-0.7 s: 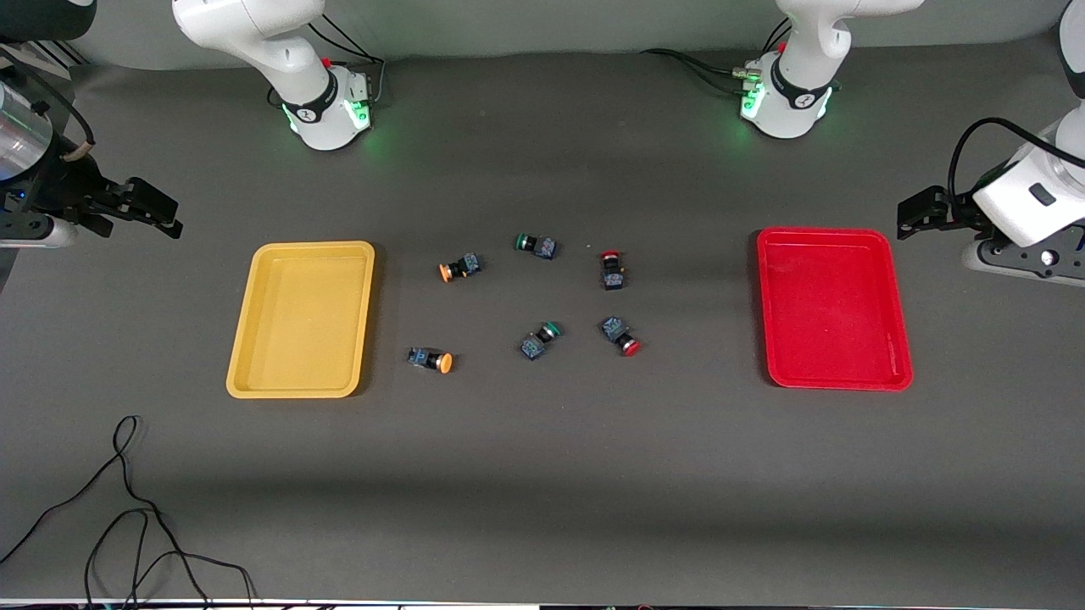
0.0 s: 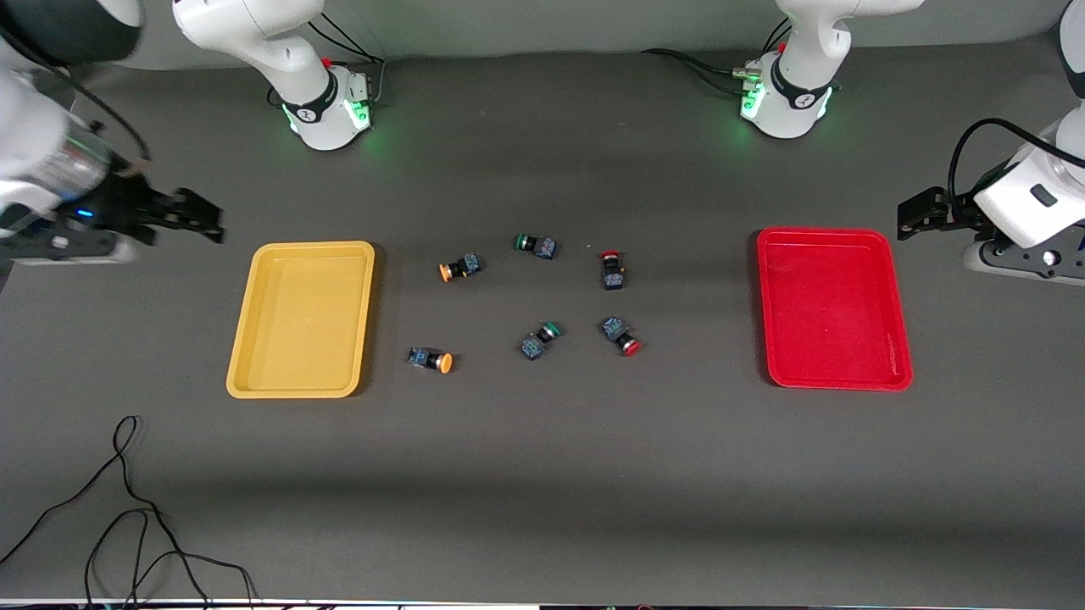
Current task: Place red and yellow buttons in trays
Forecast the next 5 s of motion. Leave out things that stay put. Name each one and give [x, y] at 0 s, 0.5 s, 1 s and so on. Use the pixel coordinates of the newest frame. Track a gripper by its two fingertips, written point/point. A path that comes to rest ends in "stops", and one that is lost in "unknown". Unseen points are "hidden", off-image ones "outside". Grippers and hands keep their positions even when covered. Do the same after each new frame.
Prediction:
yellow push button: [459, 268] [459, 268] [459, 268] [459, 268] [459, 270] [433, 274] [358, 273] hidden hidden hidden [324, 303]
red push button: [612, 269] [612, 269] [612, 269] [612, 269] [612, 269] [615, 269] [634, 268] [694, 269] [754, 271] [793, 288] [807, 308]
robot's left gripper: [904, 234]/[975, 243] [890, 234]/[960, 241] [732, 240]/[792, 242] [614, 218]/[667, 215] [596, 240]/[642, 236] [591, 265]/[632, 260] [603, 267]/[620, 264] [604, 268]/[619, 265] [697, 269]/[715, 266] [834, 292]/[851, 291] [799, 305]/[818, 305]
robot's right gripper: [160, 240]/[222, 238] [323, 253]/[375, 268] [410, 250]/[445, 280] [437, 252]/[464, 281] [450, 263]/[470, 285] [444, 268]/[457, 281] [333, 277]/[350, 288] [294, 275]/[327, 293] [325, 303]/[364, 325] [400, 323]/[440, 346] [403, 347]/[444, 364]

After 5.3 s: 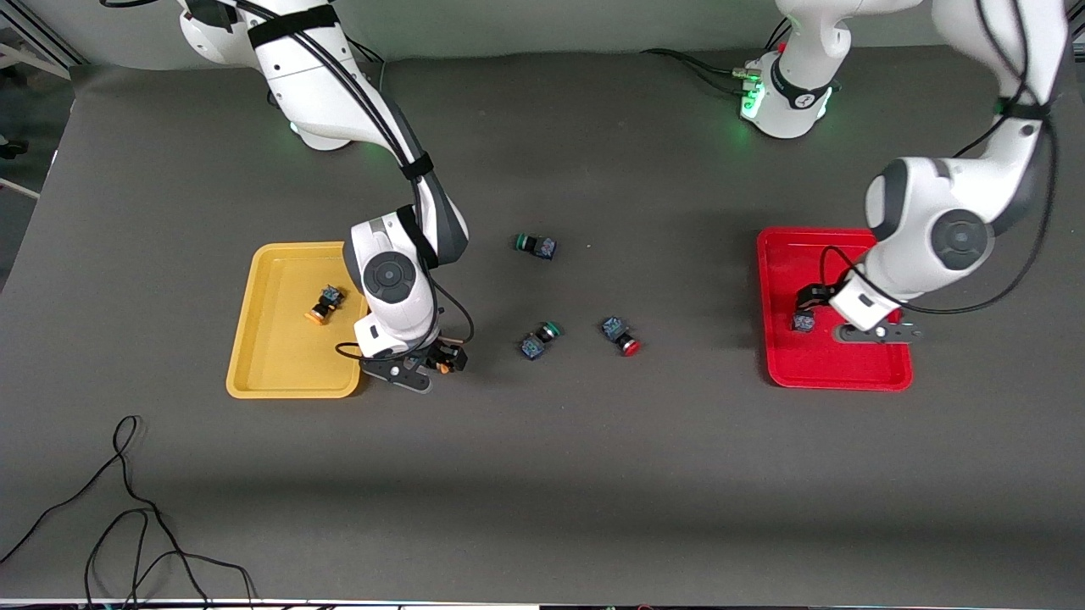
yellow push button: [434, 359] [432, 357] [407, 355] [346, 347] [317, 338] stops
red push button: [621, 336] [621, 336] [621, 336] hidden hidden [680, 313] [829, 287] [865, 288] [857, 296] stops
robot's left gripper: [807, 306]/[849, 305] [751, 309]/[802, 299] [629, 335]/[667, 307] [606, 345]/[637, 319] [617, 349]/[632, 337] [659, 332]/[680, 322] [835, 289]/[859, 287] [853, 299]/[874, 300] [860, 307]/[902, 307] [915, 294]/[974, 293] [918, 261]/[984, 263]
robot's right gripper: [408, 353]/[449, 368] [404, 352]/[444, 365] [389, 354]/[426, 363] [280, 347]/[320, 352] [276, 345]/[322, 352] [263, 346]/[310, 354] [200, 323]/[247, 329] [144, 257]/[201, 256] [127, 234]/[189, 232] [113, 221]/[176, 219] [110, 230]/[174, 228]

